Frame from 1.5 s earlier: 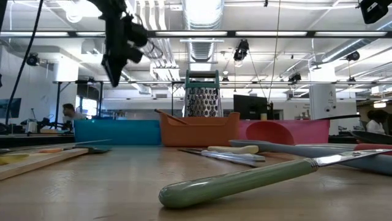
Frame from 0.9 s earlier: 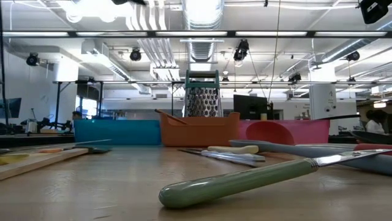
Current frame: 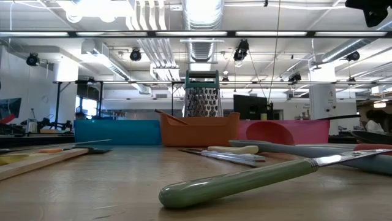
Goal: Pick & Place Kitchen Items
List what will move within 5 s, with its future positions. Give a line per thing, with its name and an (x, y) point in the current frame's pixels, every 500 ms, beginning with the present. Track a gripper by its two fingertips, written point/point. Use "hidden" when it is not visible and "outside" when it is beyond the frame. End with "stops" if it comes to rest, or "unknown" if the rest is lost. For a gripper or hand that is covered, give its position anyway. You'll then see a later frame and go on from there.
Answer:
black slotted spoon: (376, 138) (376, 138) (376, 138) (376, 138) (376, 138) (376, 138) (376, 138) (376, 138) (375, 138) (372, 129) (355, 88)
robot's left gripper: outside outside outside (136, 9)/outside (132, 32)/(126, 25) (129, 36)/(122, 32) (109, 33)/(101, 26) (104, 41)/(96, 35) (104, 43)/(96, 38) (104, 46)/(95, 41) (104, 47)/(95, 42)
robot's right gripper: (346, 4)/(346, 4) outside outside outside outside outside outside outside outside outside outside

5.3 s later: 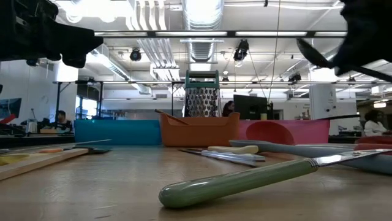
black slotted spoon: (344, 64) (338, 42) (331, 41) (324, 53) (312, 79) (305, 103) (305, 110) (306, 111) (305, 119) (304, 124) (304, 124)
robot's right gripper: (330, 69)/(333, 72) (307, 35)/(309, 36) (311, 8)/(313, 9) (297, 44)/(298, 44) (285, 87)/(286, 87) (280, 115)/(280, 115) (267, 120)/(268, 120) (270, 126)/(272, 127) (268, 121)/(273, 124) (266, 84)/(271, 88) (265, 40)/(269, 46)

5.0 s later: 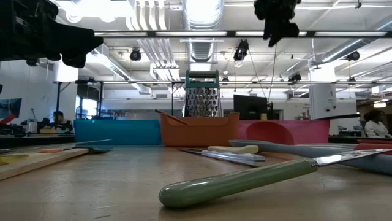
green-handled knife: (265, 176) (265, 176) (265, 176) (265, 176) (265, 176) (265, 176) (265, 176) (264, 169) (287, 117) (231, 56) (190, 55)
robot's right gripper: (265, 40)/(269, 46) (259, 4)/(261, 12) outside (294, 52)/(276, 63) (308, 100)/(270, 115) (334, 126)/(280, 136) (349, 194)/(296, 185) (321, 194)/(311, 192) (336, 134)/(326, 135) (242, 65)/(240, 66) (196, 61)/(196, 62)

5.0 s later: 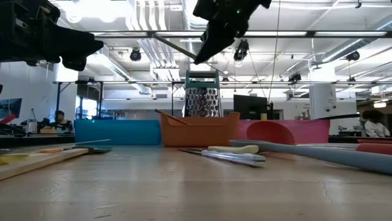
green-handled knife: (190, 55) (189, 53) (188, 80) (187, 108) (187, 119) (186, 122) stops
robot's left gripper: (103, 52)/(95, 47) (103, 52)/(95, 47) (103, 52)/(95, 47) (104, 53)/(95, 48) (104, 53)/(95, 48) (104, 53)/(95, 48) (104, 53)/(95, 48) (105, 52)/(98, 48) (105, 7)/outside outside (80, 11)/(77, 5)
robot's right gripper: (196, 61)/(196, 62) (189, 56)/(189, 57) (188, 84)/(188, 84) (187, 118)/(186, 118) (192, 125)/(191, 125) (190, 109)/(186, 108) (203, 38)/(203, 40) outside outside (288, 27)/(288, 28) (294, 63)/(294, 63)

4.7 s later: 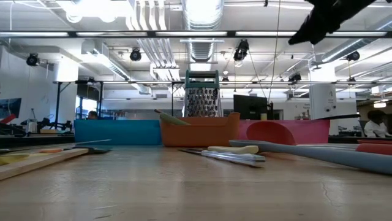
robot's left gripper: outside (74, 23)/(68, 17) (2, 39)/outside outside outside outside outside outside outside outside outside
robot's right gripper: (289, 43)/(289, 43) (298, 74)/(297, 74) stops

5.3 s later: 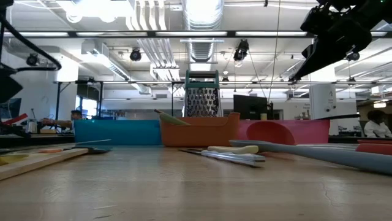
teal-handled metal utensil: hidden hidden hidden hidden (18, 141) (21, 134) (26, 121) (60, 100) (115, 88) (111, 92) (102, 103)
robot's left gripper: outside outside outside outside outside outside outside (53, 106)/(54, 106) (127, 93)/(128, 92) (105, 96)/(105, 96) (99, 104)/(99, 105)

